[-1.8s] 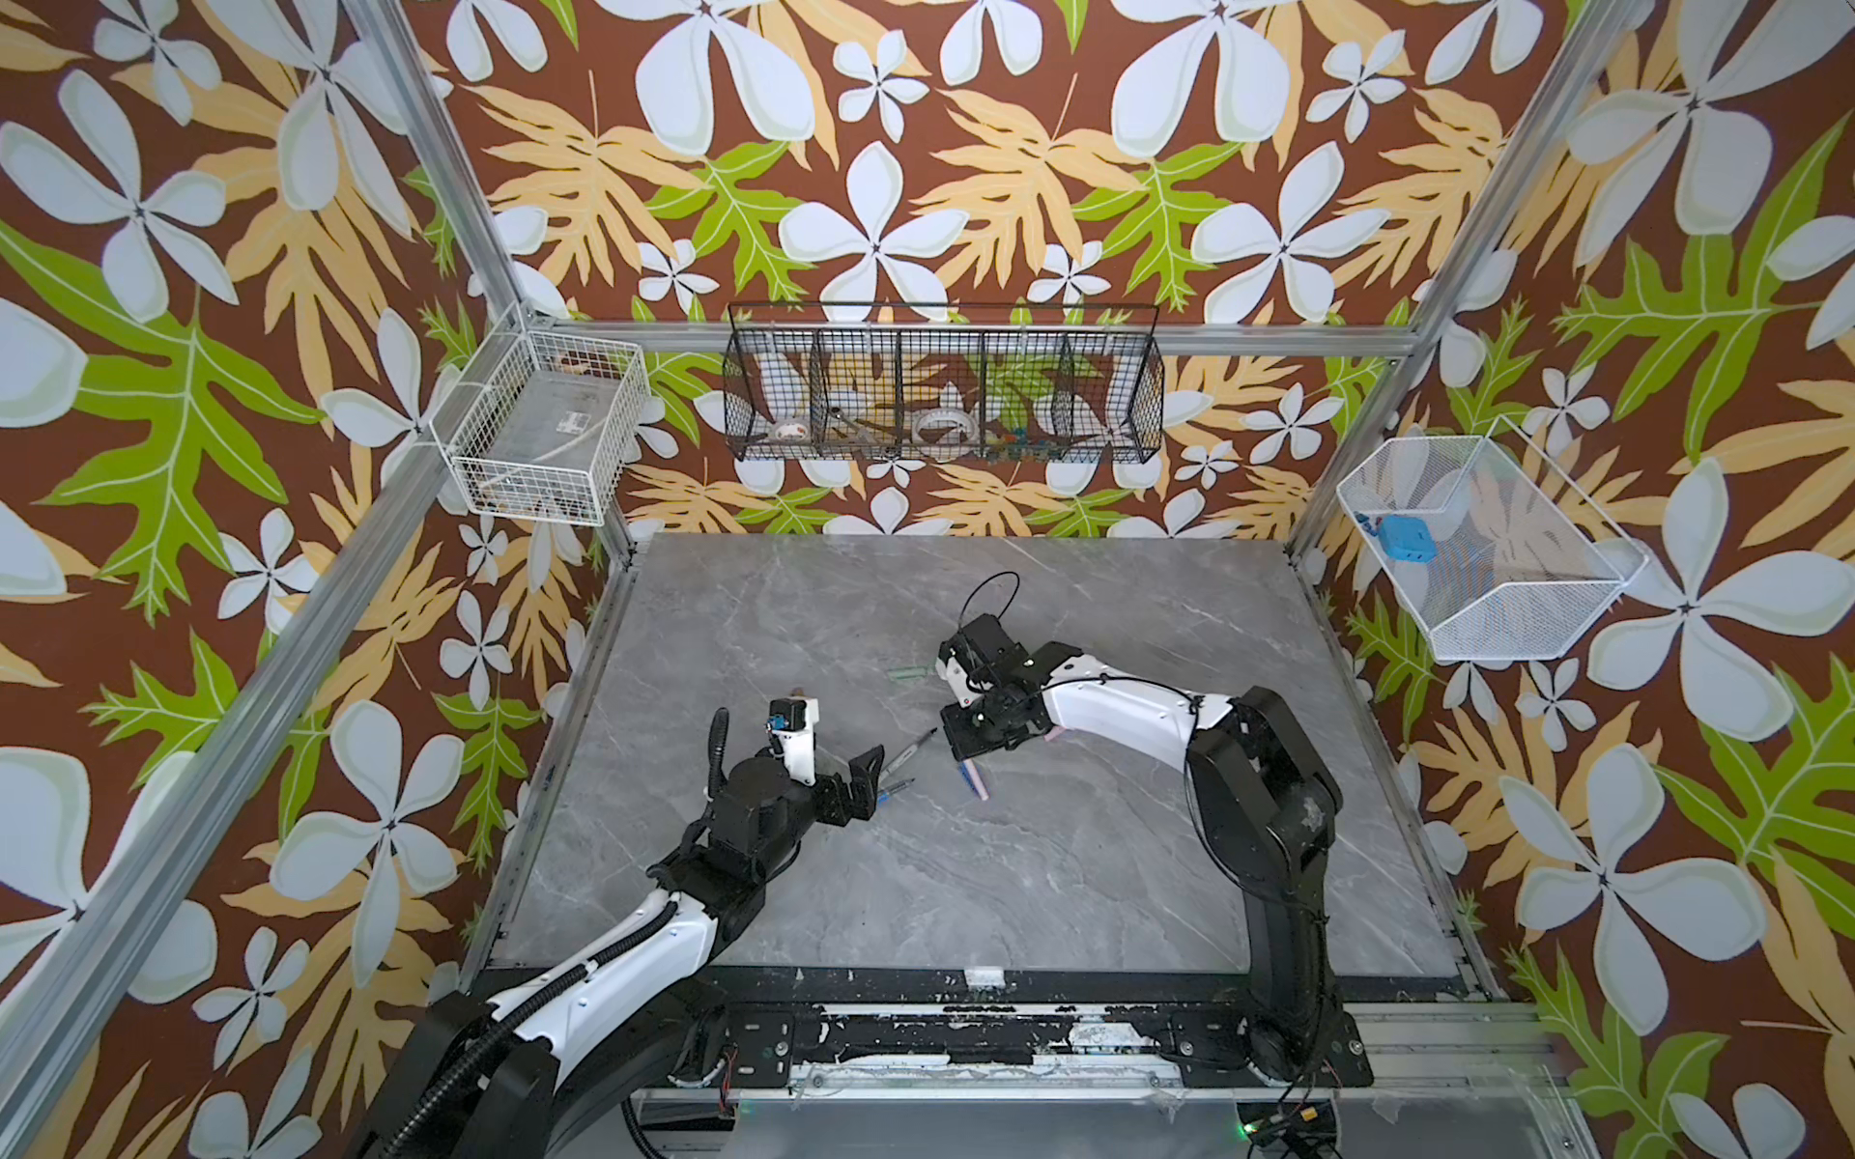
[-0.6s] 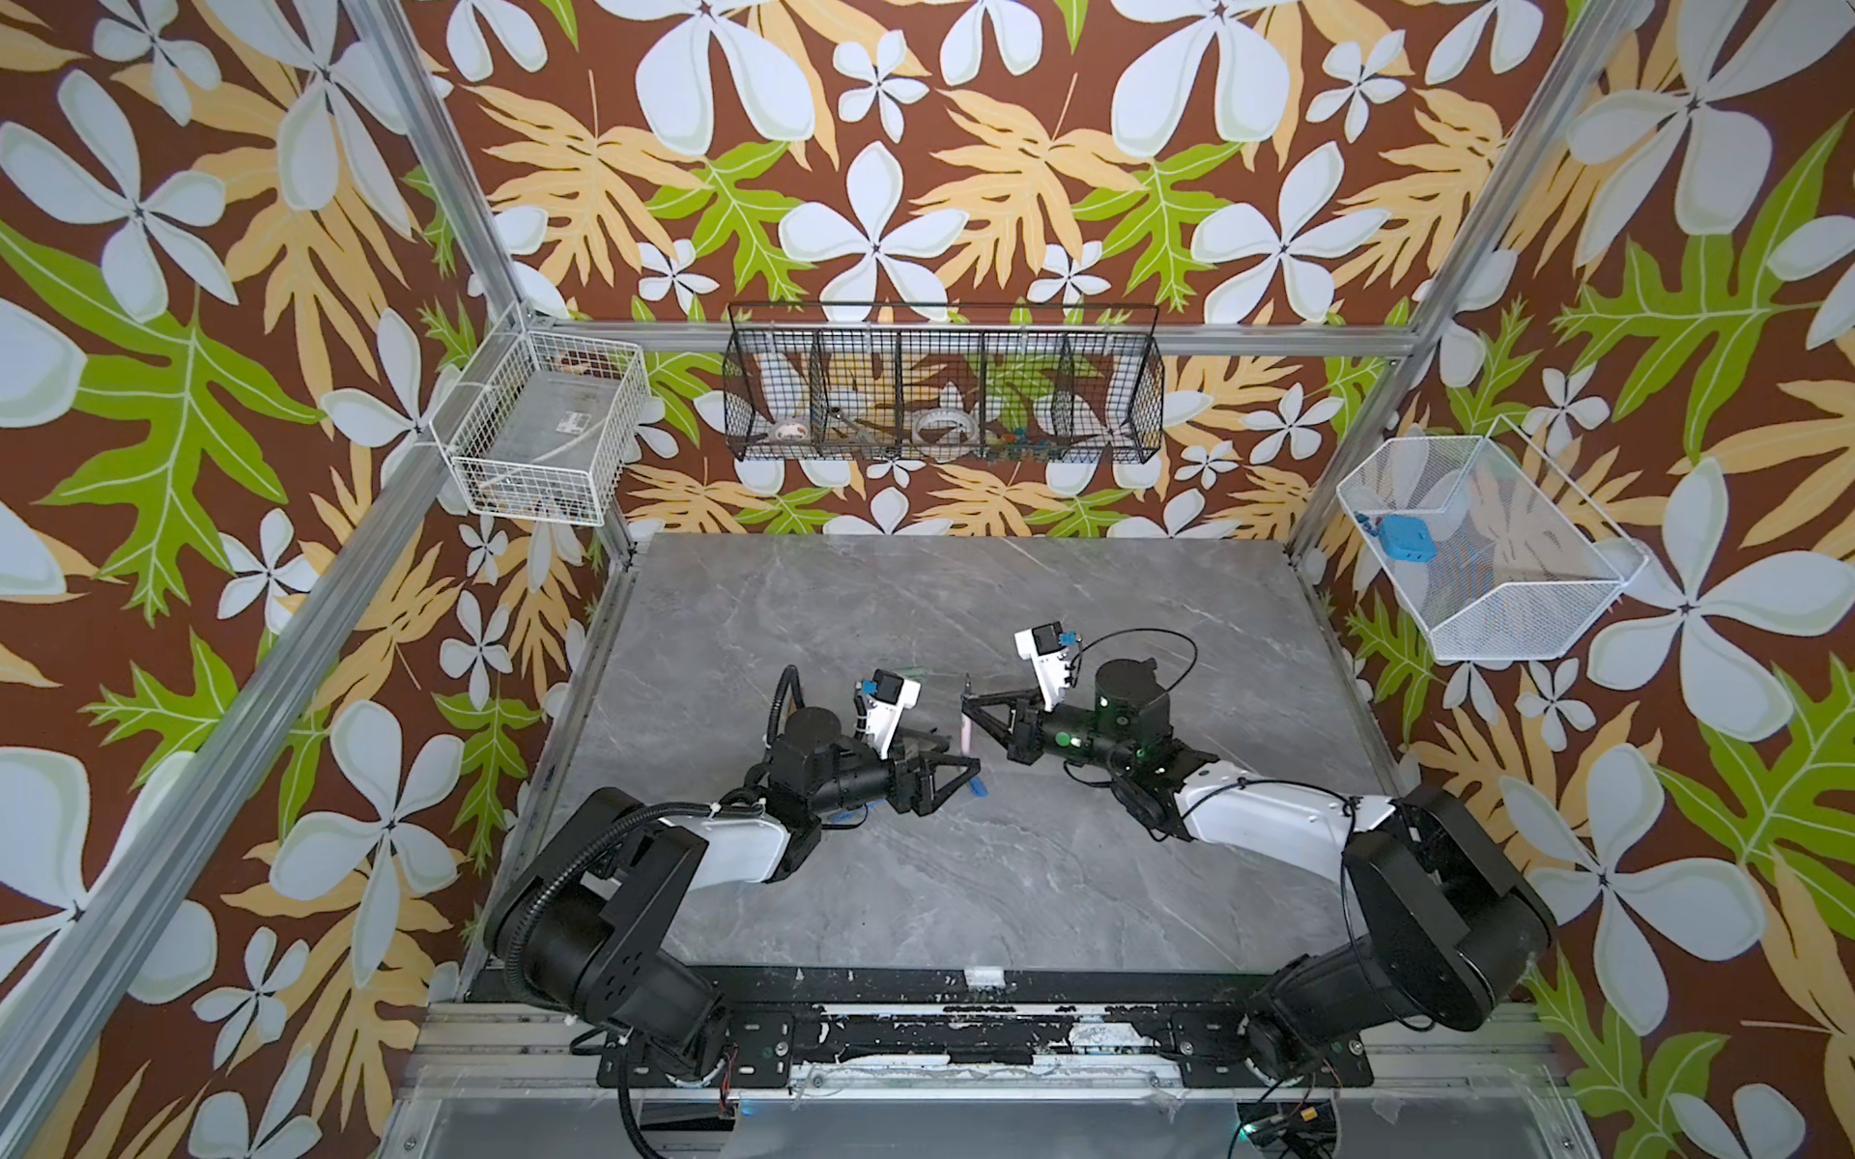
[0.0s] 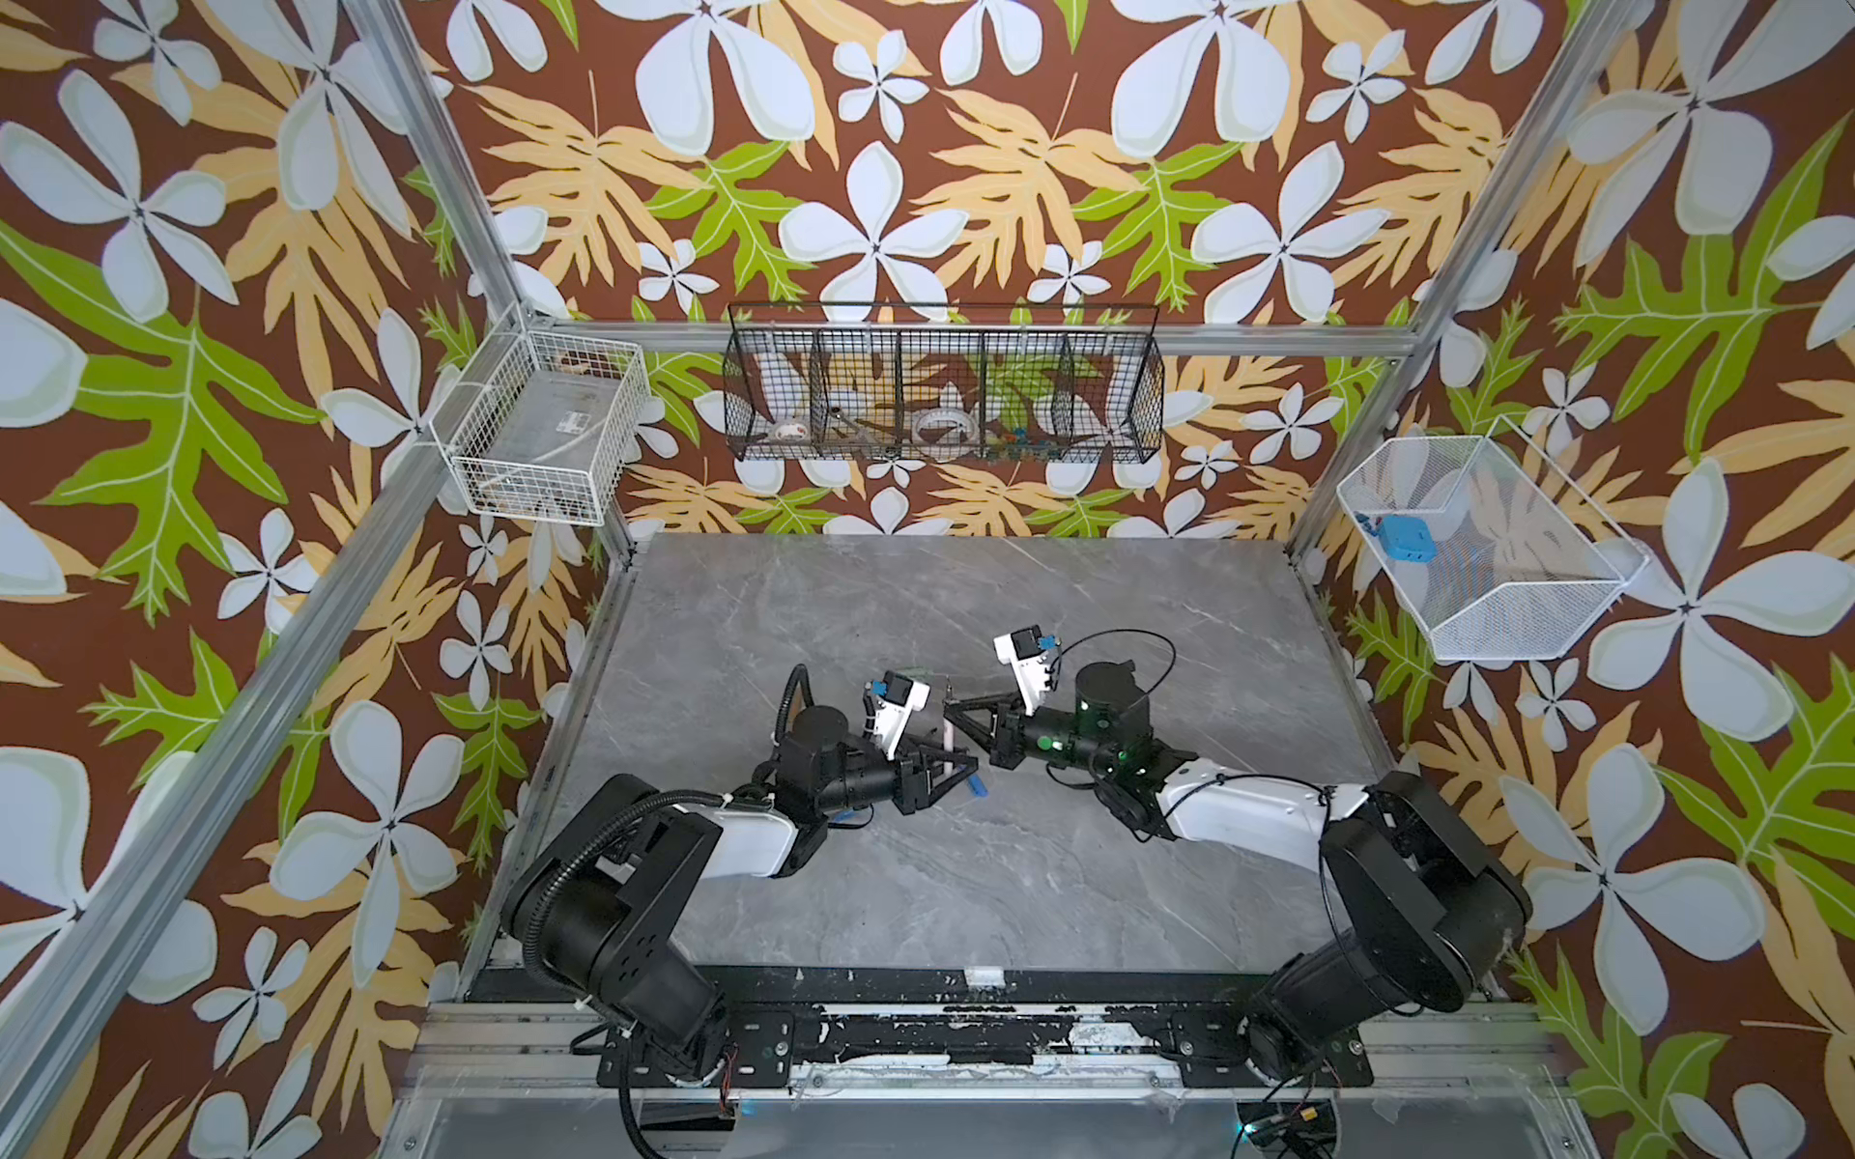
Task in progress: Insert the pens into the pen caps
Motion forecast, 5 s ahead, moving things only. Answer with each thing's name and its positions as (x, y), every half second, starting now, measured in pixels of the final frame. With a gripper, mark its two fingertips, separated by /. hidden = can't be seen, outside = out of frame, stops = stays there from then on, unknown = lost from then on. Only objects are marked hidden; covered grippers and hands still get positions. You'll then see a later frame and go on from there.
robot's left gripper: (965, 756)/(977, 765) (970, 758)/(973, 761) (960, 752)/(965, 756) (940, 751)/(946, 756) (936, 753)/(942, 758) (928, 751)/(935, 756) (930, 753)/(937, 758) (931, 752)/(938, 757) (933, 752)/(940, 757) (940, 759)/(947, 764) (947, 764)/(953, 770)
robot's right gripper: (947, 710)/(948, 709) (949, 713)/(951, 712) (955, 716)/(974, 704) (1054, 712)/(1090, 712) (1073, 746)/(1111, 750) (1058, 739)/(1094, 744) (1018, 706)/(1051, 710) (991, 734)/(1020, 732) (1032, 741)/(1064, 739) stops

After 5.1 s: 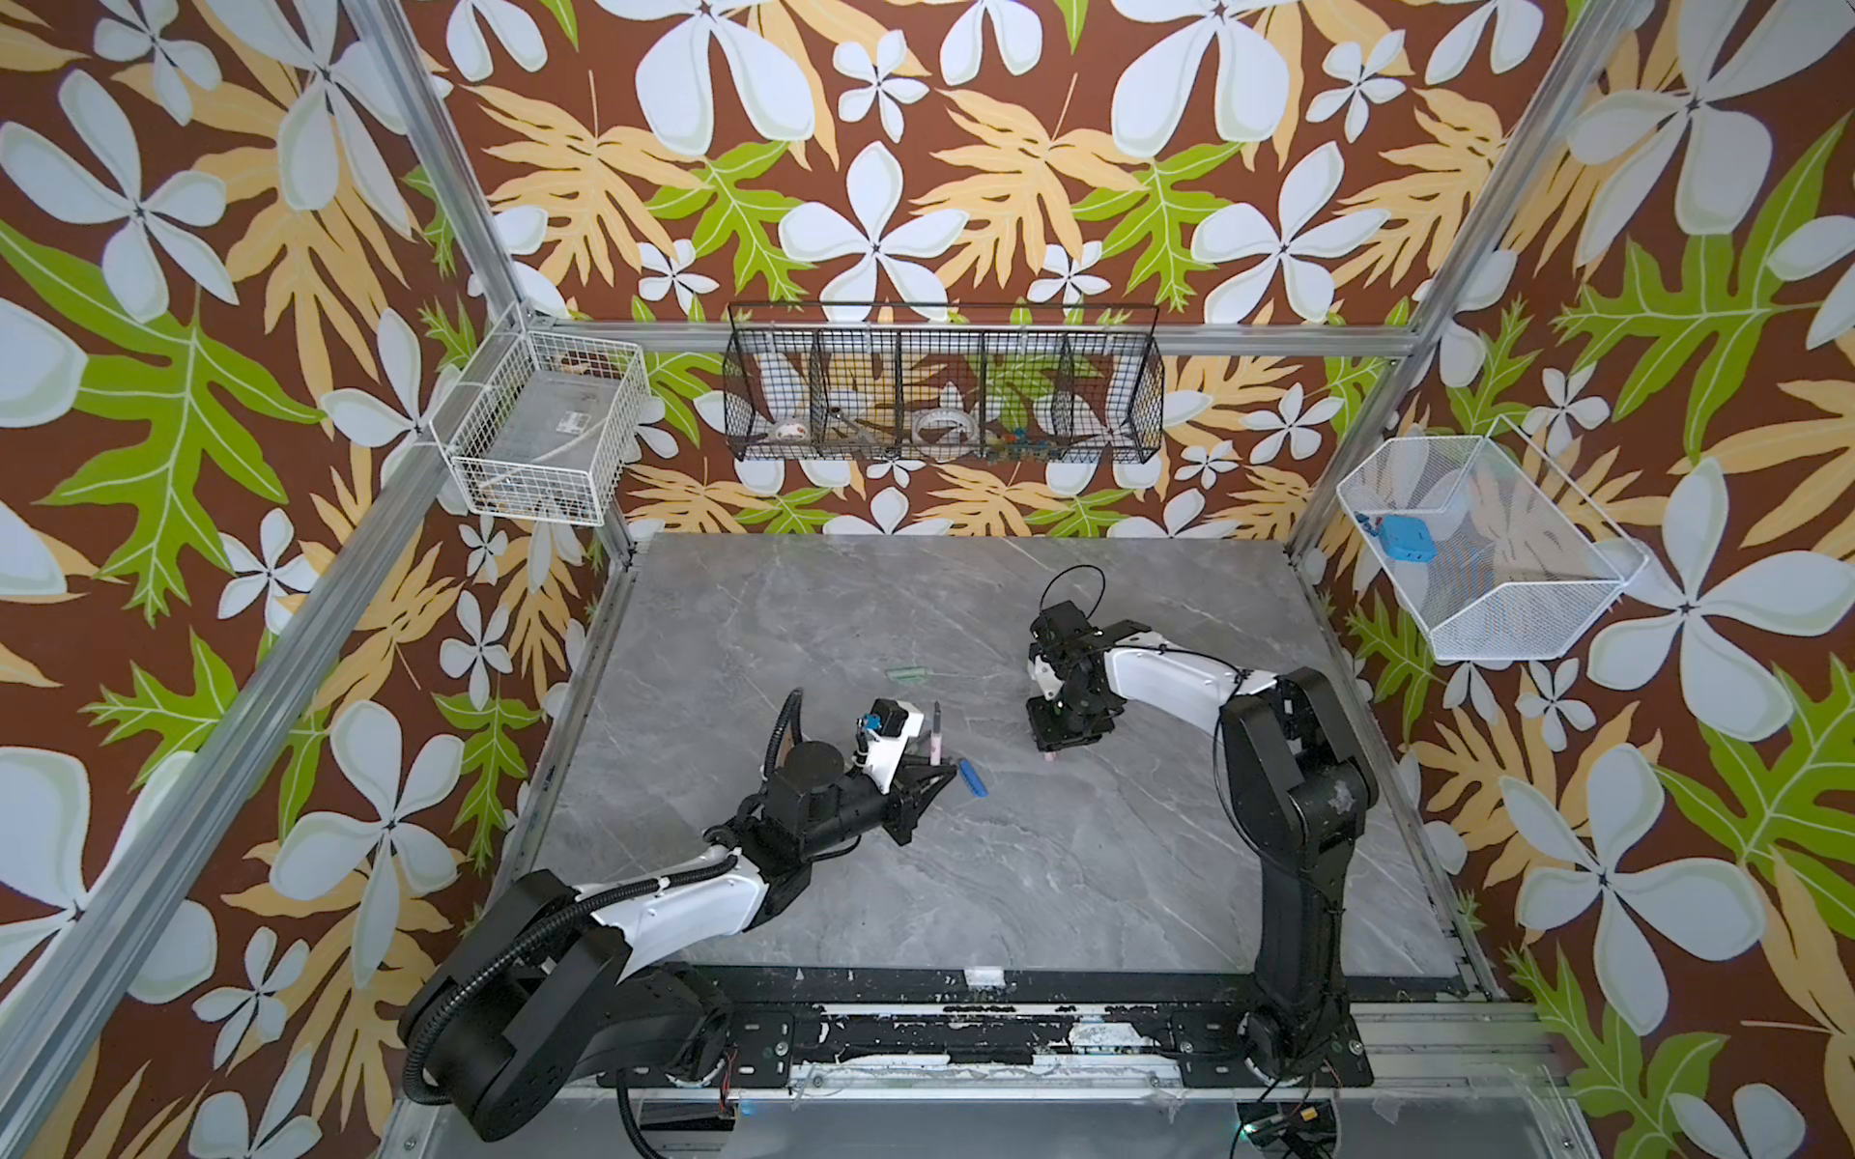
pink pen: (936, 739) (947, 742) (967, 741) (975, 740) stops
pink pen cap: hidden hidden (1053, 718) (1049, 689) (1020, 671) (997, 664) (988, 666) (985, 678) stops
robot's left gripper: (949, 765)/(955, 771) (958, 771)/(964, 777) (982, 761)/(987, 767) (989, 769)/(994, 775) stops
robot's right gripper: (1039, 749)/(1059, 745) (1035, 741)/(1044, 739) (1059, 742)/(1068, 740) (1043, 693)/(1051, 691) (1008, 659)/(1013, 654) (993, 665)/(998, 660) (985, 669)/(989, 664) (983, 680)/(987, 675) stops

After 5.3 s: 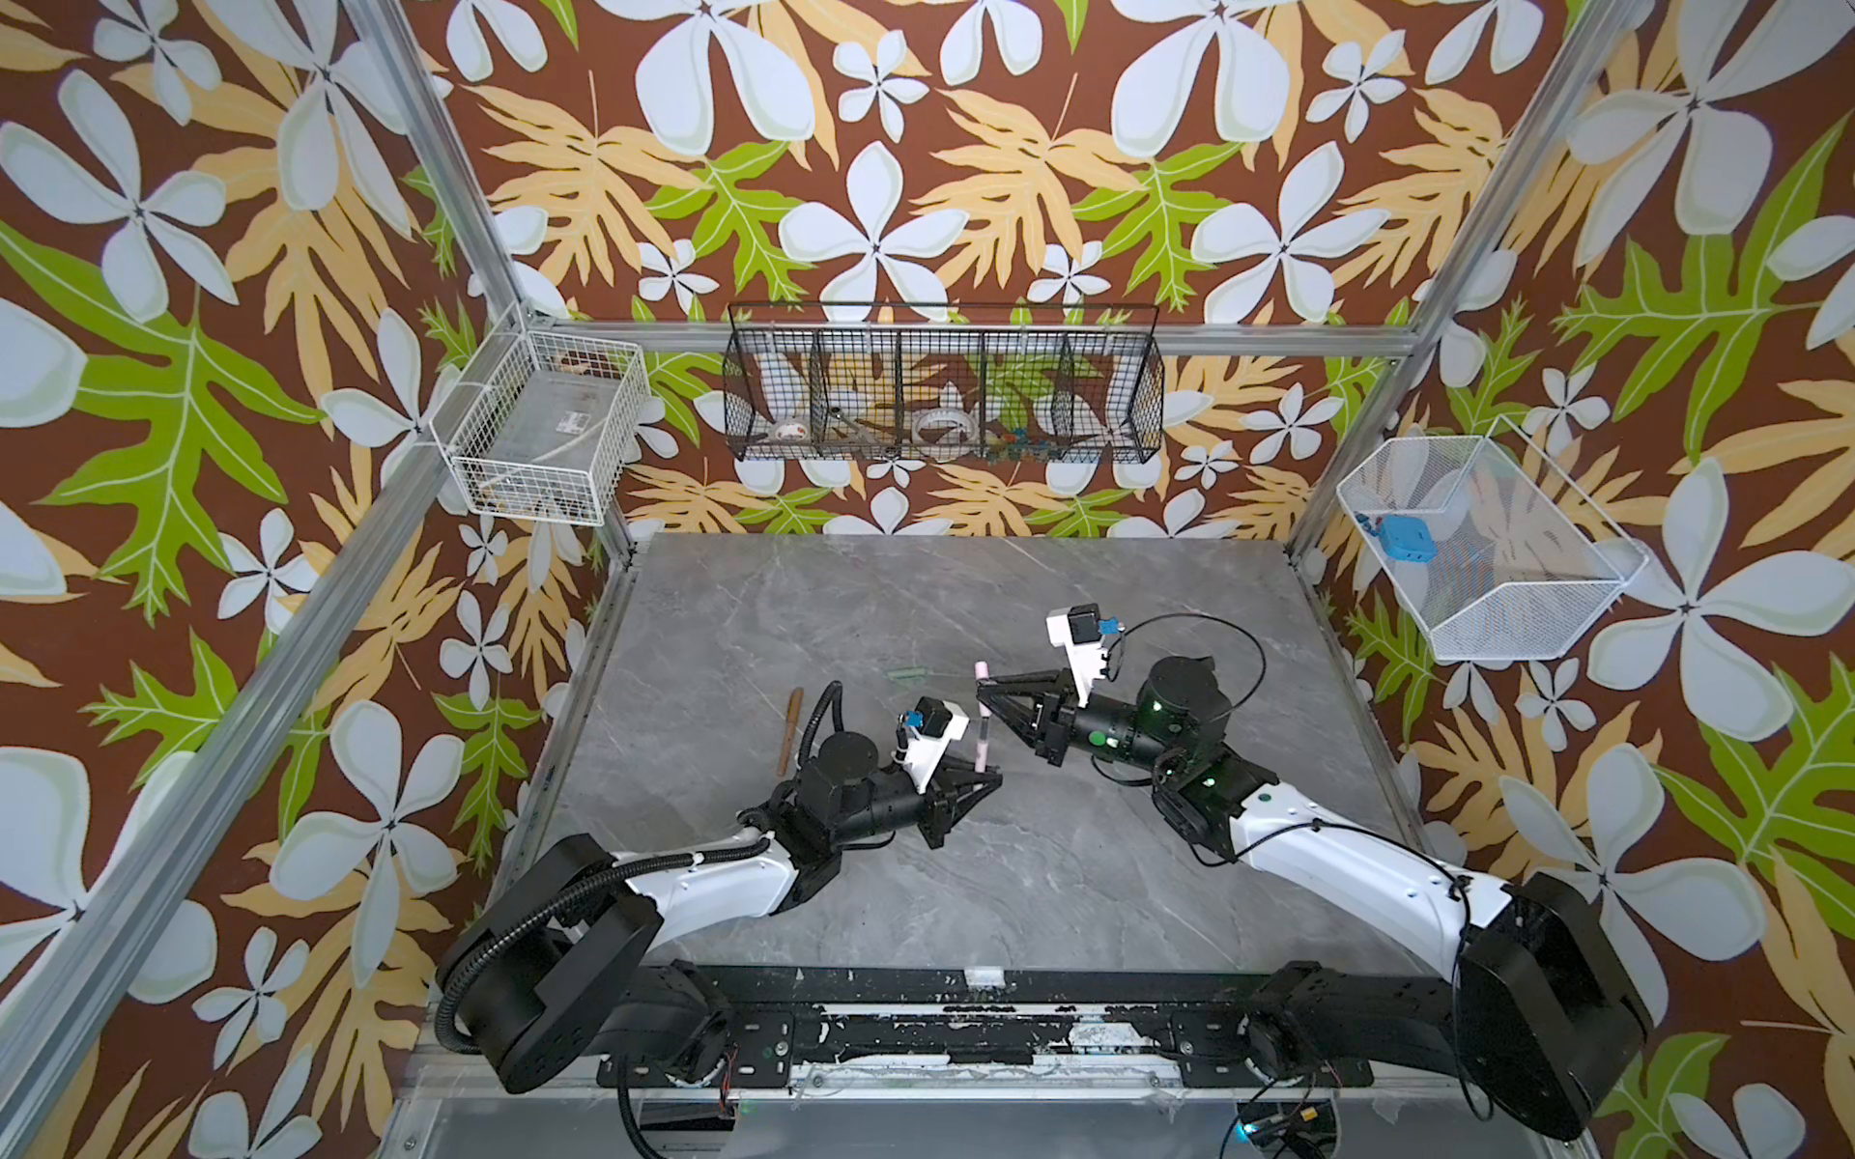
pink pen: (983, 745) (982, 742) (980, 736) (981, 736) (983, 736) (983, 736) (983, 736) (984, 730) (988, 727) (985, 706) (984, 691)
robot's left gripper: (995, 775)/(1000, 781) (994, 772)/(999, 779) (994, 766)/(999, 772) (996, 767)/(1001, 773) (995, 768)/(1000, 775) (995, 767)/(1000, 774) (994, 768)/(1000, 775) (999, 757)/(1005, 763) (998, 756)/(1003, 762) (1007, 705)/(1013, 711) (990, 710)/(996, 716)
robot's right gripper: (979, 691)/(983, 686) (976, 697)/(981, 691) (984, 706)/(988, 700) (1000, 706)/(1010, 695) (999, 667)/(1021, 645) (973, 678)/(986, 660) (963, 678)/(971, 665) (968, 681)/(972, 675) (975, 683)/(977, 680) (977, 650)/(979, 647) (978, 650)/(980, 648)

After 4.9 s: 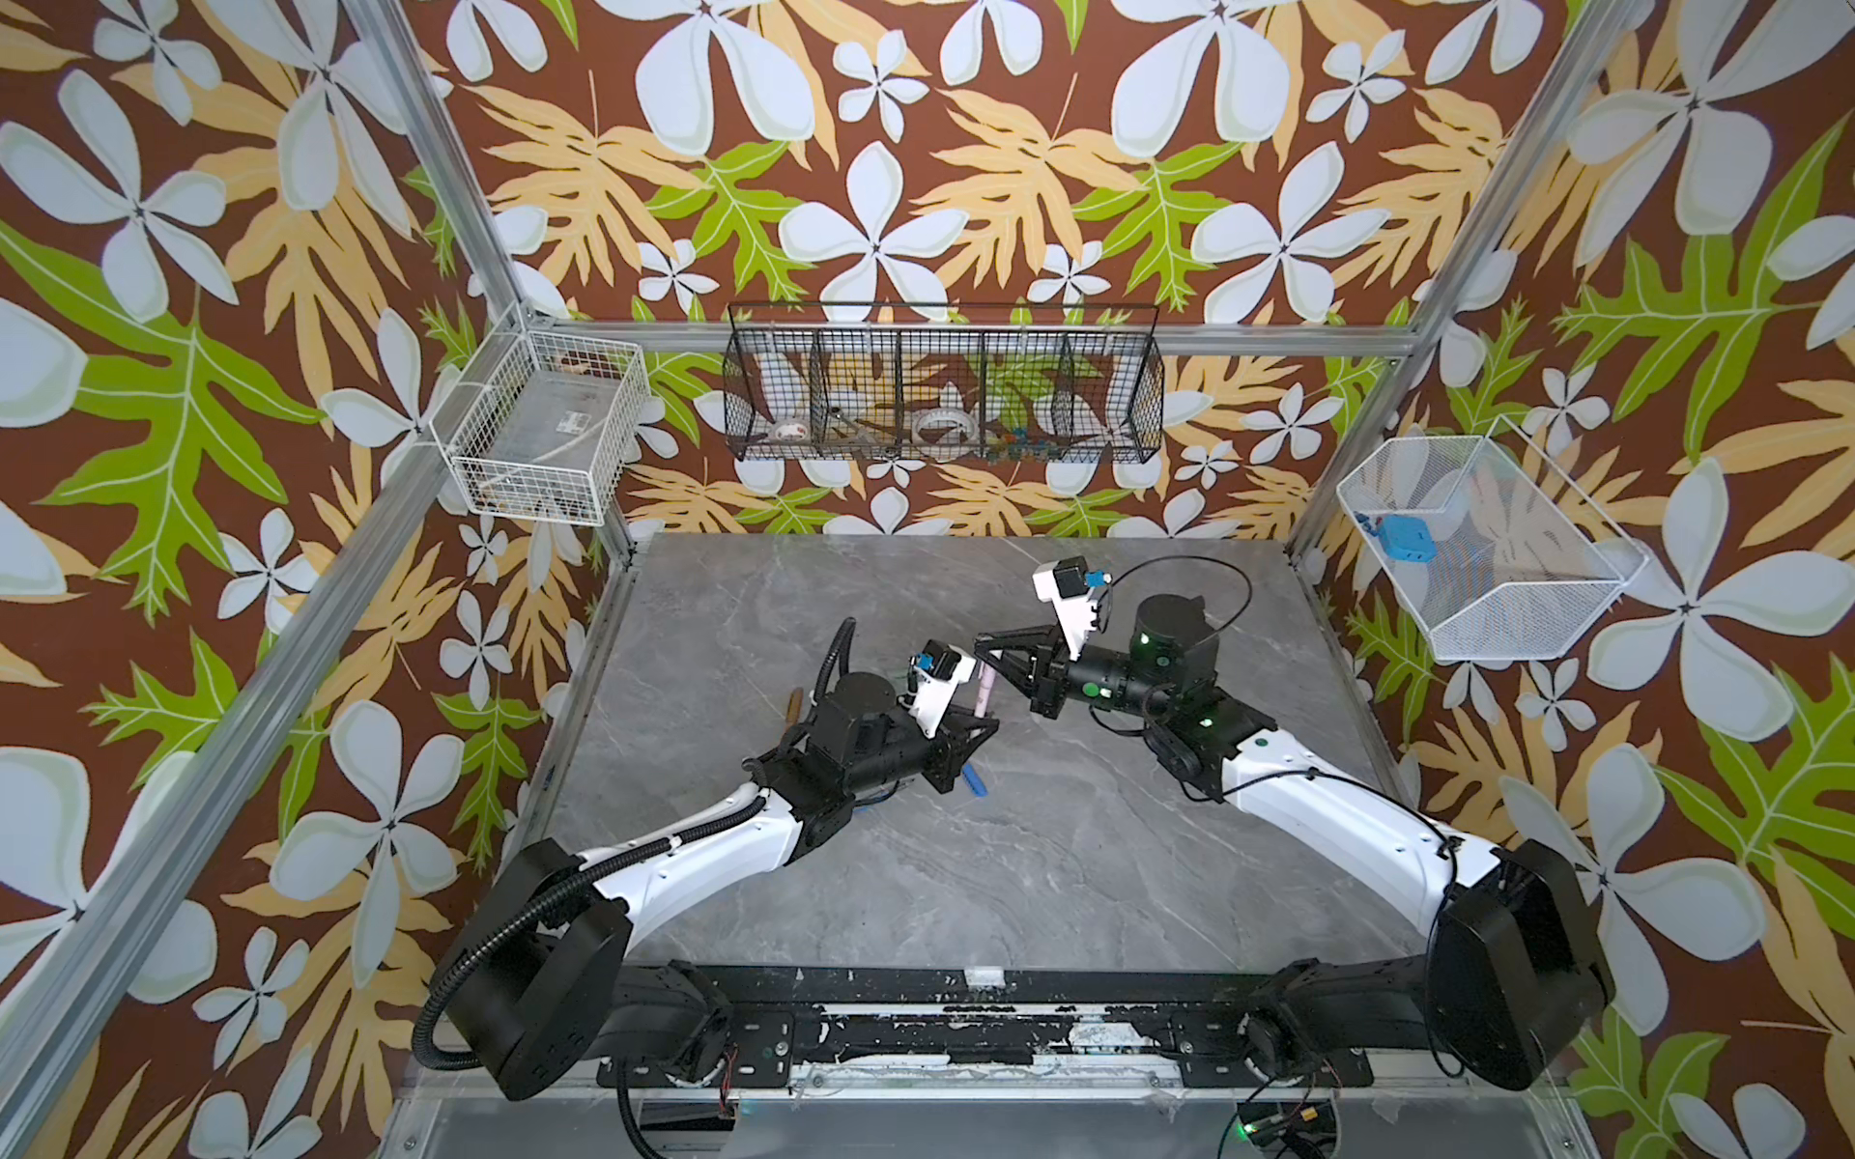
pink pen: (983, 690) (989, 698) (992, 707) (995, 705) (998, 696) (998, 661) (978, 640) (920, 636) (823, 637) hidden hidden
pink pen cap: (985, 666) (992, 675) (995, 683) (1000, 676) (1001, 667) (995, 632) (973, 609) (914, 608) (817, 611) hidden hidden
robot's left gripper: (988, 712)/(994, 717) (1003, 721)/(1009, 727) (1002, 741)/(1008, 747) (1009, 735)/(1015, 741) (1012, 720)/(1018, 725) (1020, 693)/(1025, 698) (1011, 640)/(1017, 646) (959, 660)/(967, 665) (816, 678)/(826, 678) (774, 730)/(783, 729) (768, 748)/(777, 748)
robot's right gripper: (976, 655)/(978, 653) (993, 648)/(996, 644) (998, 661)/(1015, 640) (995, 678)/(1002, 667) (995, 664)/(996, 662) (1001, 647)/(1002, 645) (1007, 706)/(1007, 705) (1069, 659)/(1089, 647) (1059, 659)/(1081, 646) (1047, 680)/(1069, 669) (1045, 684)/(1068, 673)

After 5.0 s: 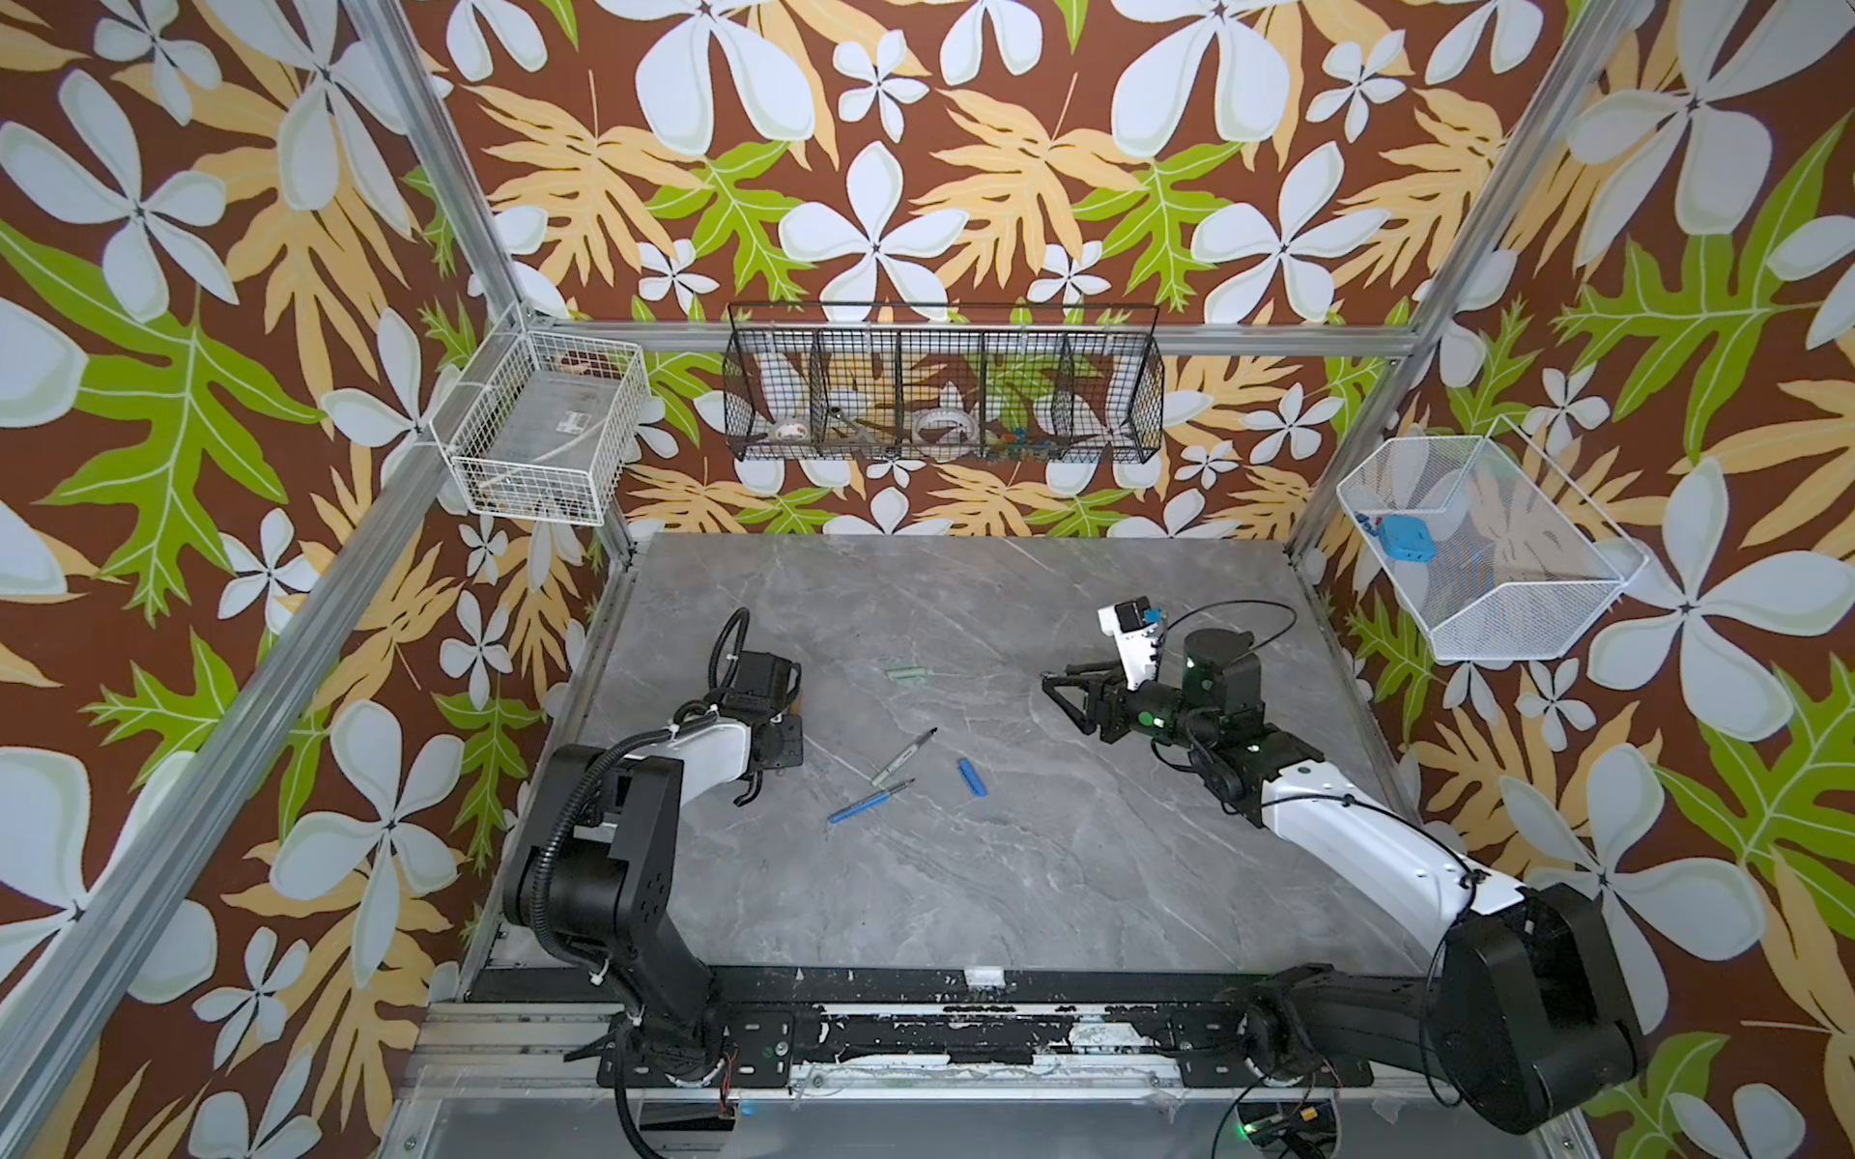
blue pen: (872, 800) (872, 800) (872, 800) (872, 800) hidden hidden hidden hidden hidden (945, 765) (950, 761)
pale green pen: (904, 756) (904, 756) (904, 756) (904, 756) (904, 756) (904, 756) (904, 756) (904, 756) hidden (852, 698) (850, 698)
robot's left gripper: (768, 748)/(777, 748) (759, 753)/(773, 752) (729, 738)/(781, 733) (785, 704)/(847, 703) (840, 762)/(896, 769) (837, 801)/(894, 805) (840, 809)/(893, 815) (855, 816)/(883, 821) (881, 816)/(885, 817) (917, 794)/(924, 796) (951, 777)/(957, 779)
robot's right gripper: (1045, 684)/(1068, 673) (1044, 674)/(1068, 662) (1044, 672)/(1068, 660) (1018, 681)/(1046, 668) (1004, 699)/(1032, 687) (1002, 713)/(1029, 701) (996, 713)/(1022, 701) (998, 716)/(1024, 703) (1001, 720)/(1027, 708) (998, 750)/(1023, 745) (970, 752)/(991, 750)

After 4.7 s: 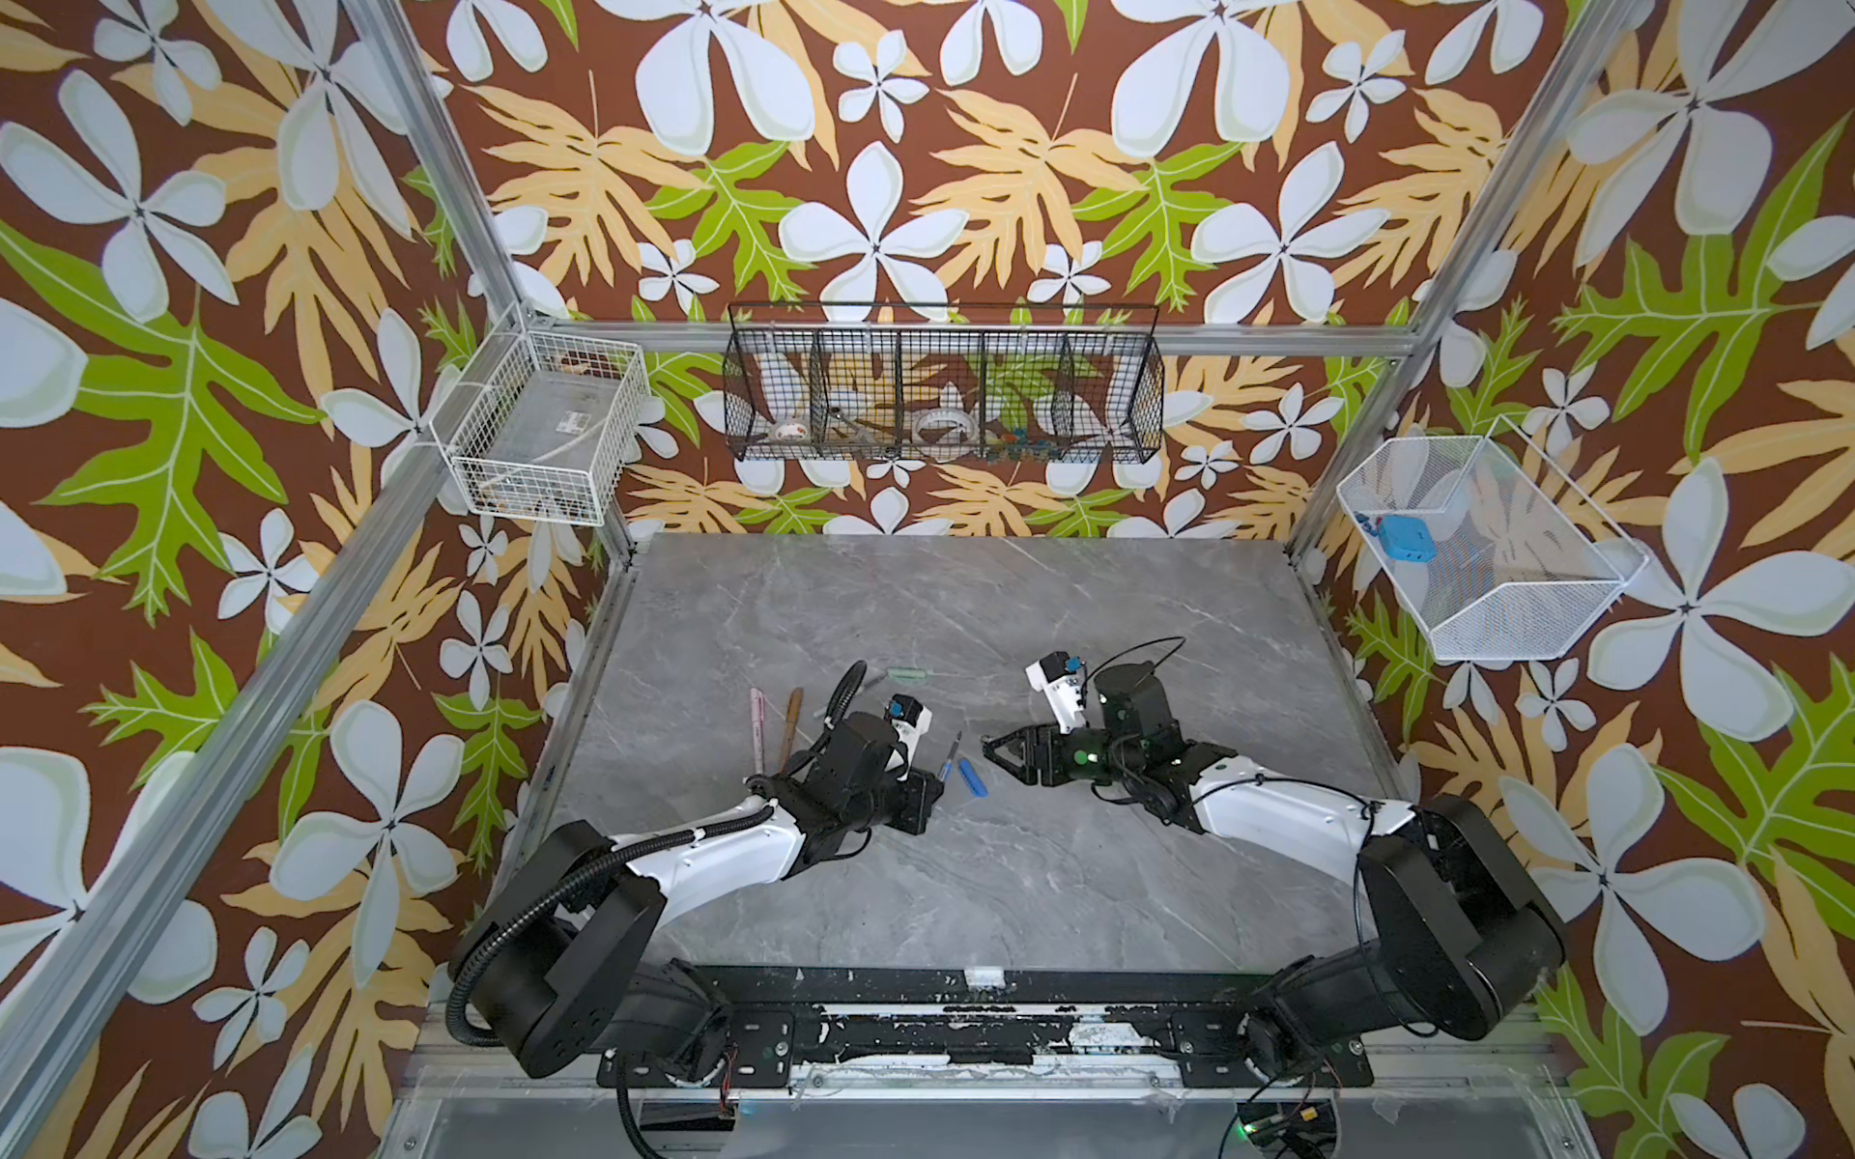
blue pen: (945, 765) (955, 758) (965, 753) (975, 752) (979, 751) (946, 731) (919, 736) stops
robot's left gripper: (936, 788)/(942, 790) (958, 775)/(964, 777) (954, 770)/(975, 778) (964, 763)/(1004, 781) (997, 775)/(1001, 777) (965, 755)/(971, 758) (926, 755)/(934, 761) stops
robot's right gripper: (986, 750)/(1008, 746) (957, 747)/(976, 745) (956, 728)/(958, 728) (962, 723)/(964, 723) (966, 728)/(968, 727) (984, 683)/(1008, 671) (961, 728)/(990, 713) (948, 782)/(977, 766) (929, 805)/(955, 788) (925, 836)/(949, 815) (948, 863)/(974, 840)

